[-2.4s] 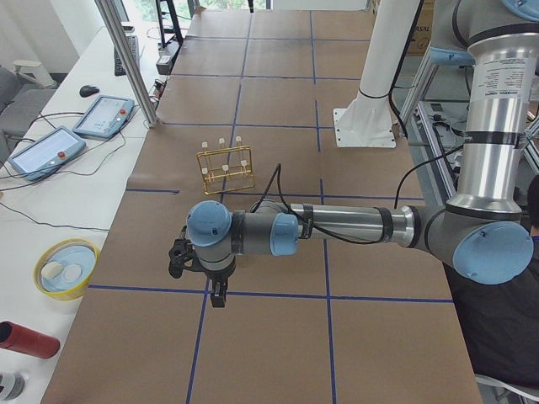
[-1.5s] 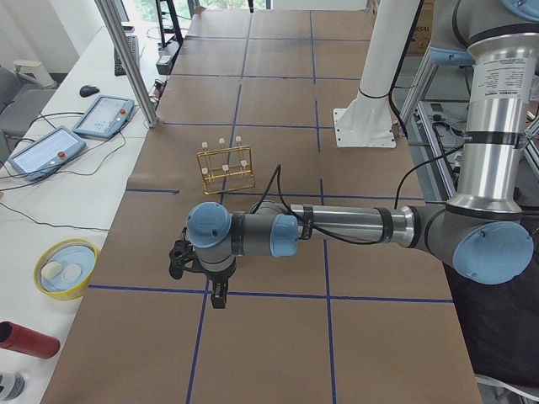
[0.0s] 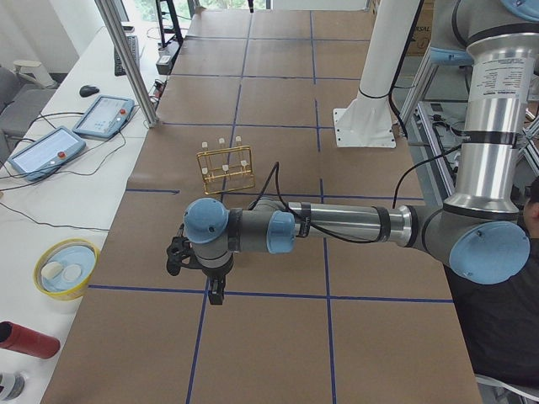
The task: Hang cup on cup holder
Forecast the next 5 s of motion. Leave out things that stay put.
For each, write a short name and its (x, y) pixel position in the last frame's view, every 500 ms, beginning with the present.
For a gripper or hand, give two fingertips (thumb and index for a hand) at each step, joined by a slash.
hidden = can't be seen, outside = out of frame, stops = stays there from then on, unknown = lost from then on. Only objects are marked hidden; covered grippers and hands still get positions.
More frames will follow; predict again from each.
robot's left gripper: (219, 297)/(224, 265) (210, 288)/(216, 256) (207, 276)/(214, 246) (207, 249)/(212, 222) (205, 224)/(207, 199) (211, 210)/(210, 188) (221, 215)/(218, 193) (228, 220)/(226, 199) (235, 230)/(232, 209) (235, 238)/(232, 217) (235, 245)/(232, 224)

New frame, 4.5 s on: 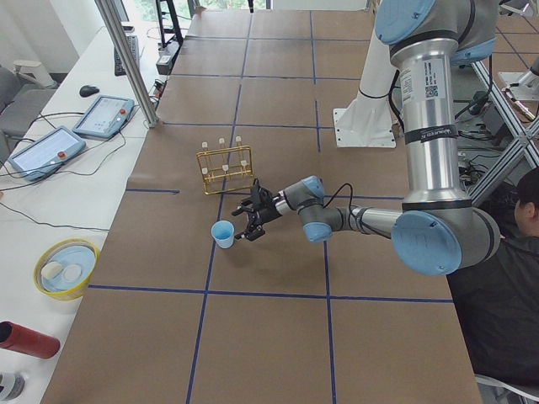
light blue cup: (223, 234) (223, 234) (223, 234) (222, 234) (220, 233) (217, 233) (218, 233) (218, 232) (218, 229) (217, 226) (218, 219)
human hand: outside (483, 217)/(478, 217) (481, 217)/(475, 215) (479, 216)/(471, 215) (476, 214)/(466, 215) (473, 212)/(461, 215) (473, 213)/(461, 216) (474, 214)/(461, 217) stops
robot's left gripper: (235, 237)/(232, 216) (235, 245)/(232, 224) (234, 246)/(232, 226) (229, 244)/(227, 224) (220, 245)/(219, 224) (216, 247)/(215, 227) (216, 249)/(215, 229) (218, 249)/(217, 229) (219, 248)/(218, 229) (218, 246)/(218, 230) (215, 235)/(215, 220)

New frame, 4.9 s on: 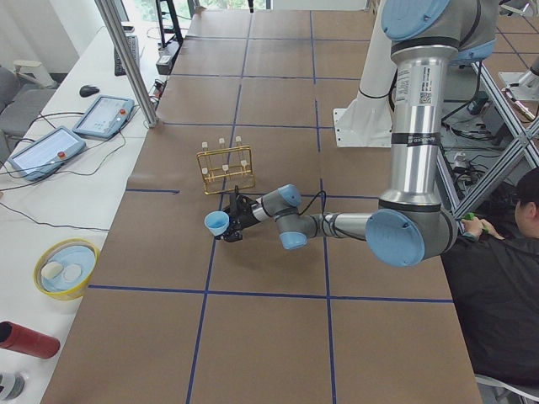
light blue cup: (217, 223) (219, 205) (222, 189) (225, 180) (228, 172) (227, 170) (225, 170) (222, 170) (225, 165) (229, 162) (234, 160)
human hand: (474, 218)/(461, 221) (478, 219)/(469, 221) (481, 221)/(474, 221) outside outside outside outside (483, 223)/(477, 223) (477, 219)/(471, 219) (474, 217)/(464, 220) (470, 216)/(456, 222)
robot's left gripper: (216, 238)/(216, 223) (215, 222)/(216, 207) (218, 204)/(220, 189) (218, 194)/(224, 183) (218, 184)/(226, 178) (219, 178)/(230, 179) (213, 170)/(223, 181) (210, 163)/(216, 180) (214, 157)/(218, 176) (220, 151)/(222, 171) (224, 151)/(226, 170)

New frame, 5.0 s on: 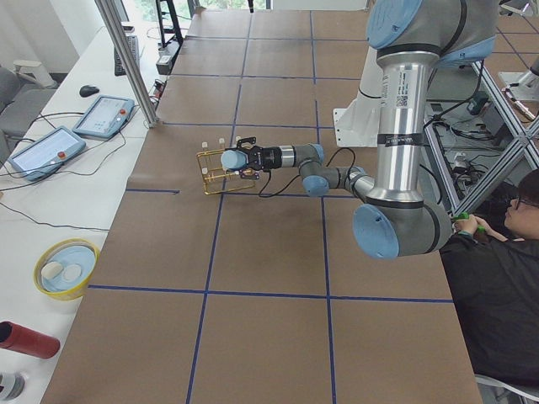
light blue cup: (234, 160) (237, 158) (240, 158) (242, 159) (242, 159) (242, 160) (242, 161) (242, 164) (242, 168) stops
robot's left gripper: (224, 152)/(226, 170) (225, 152)/(226, 170) (233, 149)/(233, 167) (235, 151)/(235, 168) (235, 152)/(235, 169) (235, 153)/(234, 170) (234, 153)/(234, 170) (234, 154)/(234, 170) (236, 151)/(236, 173) stops

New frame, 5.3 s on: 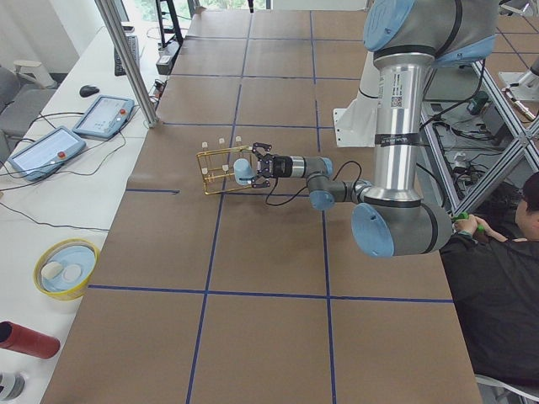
human hand: (470, 215)/(456, 222) (473, 216)/(463, 221) (476, 217)/(469, 221) (478, 218)/(472, 221) outside outside outside outside outside outside outside
robot's left gripper: (239, 152)/(239, 178) (243, 159)/(241, 184) (244, 168)/(242, 182) (242, 173)/(244, 168) (245, 182)/(251, 164) (250, 196)/(257, 178) (248, 209)/(258, 190) (251, 231)/(258, 209) (237, 254)/(244, 230) (216, 283)/(228, 257) (226, 306)/(237, 276)

